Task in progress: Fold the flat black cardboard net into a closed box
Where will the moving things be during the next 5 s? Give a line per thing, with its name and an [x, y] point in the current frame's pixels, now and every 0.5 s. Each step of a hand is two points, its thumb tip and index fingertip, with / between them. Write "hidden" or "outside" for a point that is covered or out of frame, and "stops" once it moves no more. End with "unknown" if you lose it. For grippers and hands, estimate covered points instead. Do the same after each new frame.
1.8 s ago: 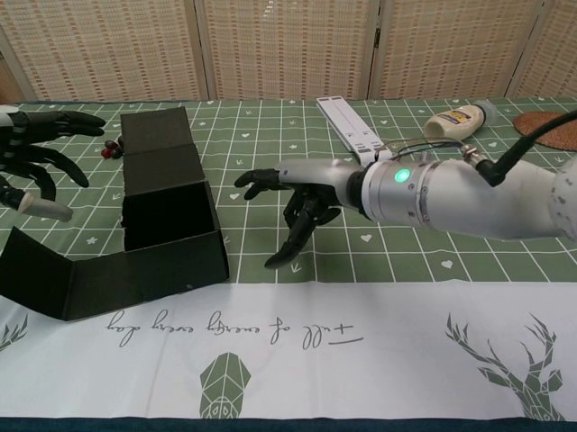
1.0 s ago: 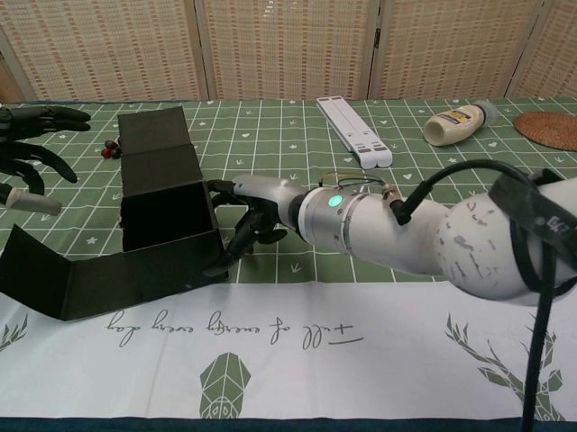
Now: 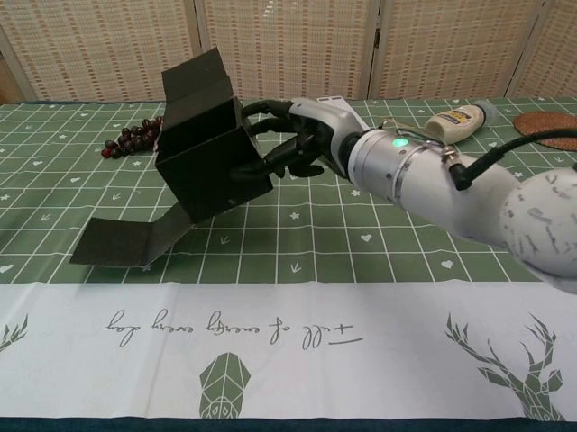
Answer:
black cardboard box: [195, 157] [200, 87] [176, 44] [140, 64] [128, 92] [140, 129] [153, 166] [167, 195] [179, 201] [181, 201] [175, 207]
left robot hand: outside outside [46, 171]/[18, 90] [75, 139]/[41, 53] [62, 126]/[45, 39] [77, 151]/[61, 50] [105, 182]/[97, 83] [130, 215]/[137, 128] [141, 214]/[153, 147] [143, 217]/[163, 159] [135, 238]/[157, 168]
right robot hand: [231, 175]/[234, 115] [243, 93]/[254, 45] [223, 50]/[244, 13] [183, 77]/[206, 34] [165, 118]/[184, 64] [170, 161]/[185, 103] [175, 201]/[186, 139] [185, 236]/[192, 170] [198, 254]/[205, 182] [201, 260]/[208, 185] [199, 264]/[206, 189]

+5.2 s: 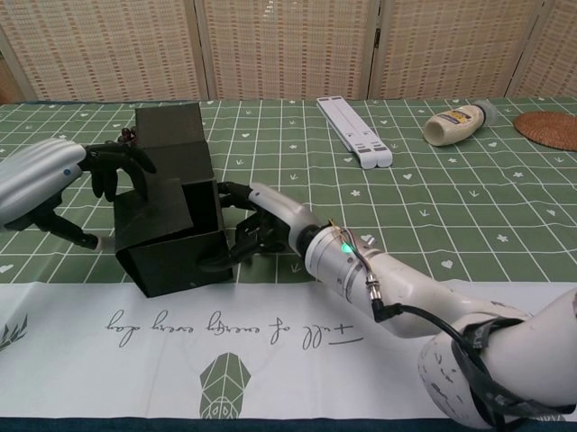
black cardboard box: [173, 209] [171, 210] [174, 210] [174, 210] [179, 210] [184, 211] [187, 211] [187, 209] [187, 206] [186, 191] [172, 203]
left robot hand: [132, 246]/[155, 171] [122, 245]/[143, 166] [132, 251]/[154, 184] [138, 260]/[157, 196] [147, 266]/[162, 202] [158, 267]/[169, 204] [166, 268]/[175, 205] [164, 265]/[175, 205] [157, 257]/[172, 205] [116, 219]/[141, 149] [98, 208]/[116, 128]
right robot hand: [198, 266]/[205, 190] [198, 266]/[205, 191] [198, 266]/[205, 191] [198, 267]/[204, 192] [199, 268]/[206, 193] [203, 270]/[209, 192] [205, 272]/[211, 192] [203, 271]/[210, 191] [198, 267]/[209, 189] [196, 248]/[212, 177] [197, 257]/[212, 168]

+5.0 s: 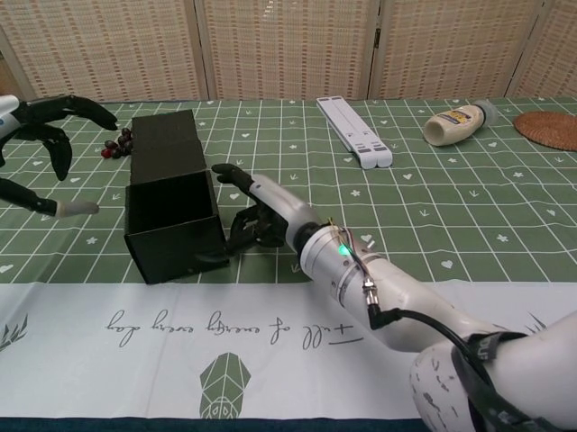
black cardboard box: [172, 203] [171, 201] [166, 202] [162, 205] [166, 204] [170, 197] [169, 186] [181, 179] [189, 189] [170, 213] [160, 221]
left robot hand: [98, 208]/[116, 128] [83, 212]/[89, 109] [60, 221]/[57, 116] [79, 250]/[90, 155] [123, 258]/[138, 177] [141, 252]/[145, 177] [134, 246]/[142, 166] [138, 259]/[154, 166] [149, 270]/[162, 180] [139, 244]/[147, 175] [123, 247]/[136, 168]
right robot hand: [197, 257]/[212, 168] [211, 269]/[223, 180] [200, 302]/[210, 209] [213, 224]/[217, 127] [278, 104]/[279, 17] [299, 145]/[300, 56] [278, 181]/[285, 107] [229, 159]/[236, 93] [198, 144]/[195, 74] [152, 186]/[154, 98] [151, 215]/[135, 113]

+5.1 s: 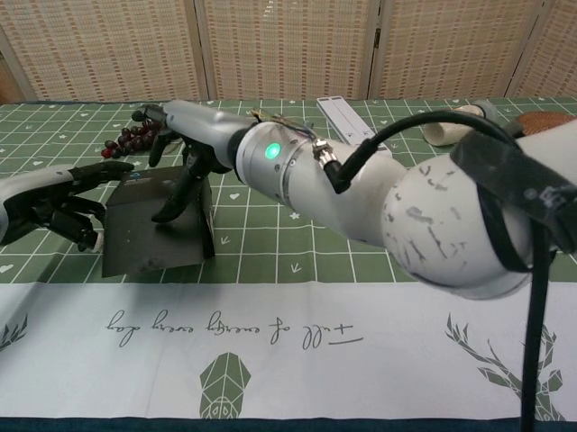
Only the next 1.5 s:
left robot hand: [120, 249]/[133, 166] [62, 240]/[81, 147] [28, 224]/[46, 125] [15, 216]/[33, 115]
right robot hand: [152, 220]/[133, 116] [174, 228]/[128, 133] [192, 227]/[151, 173] [191, 215]/[163, 181]

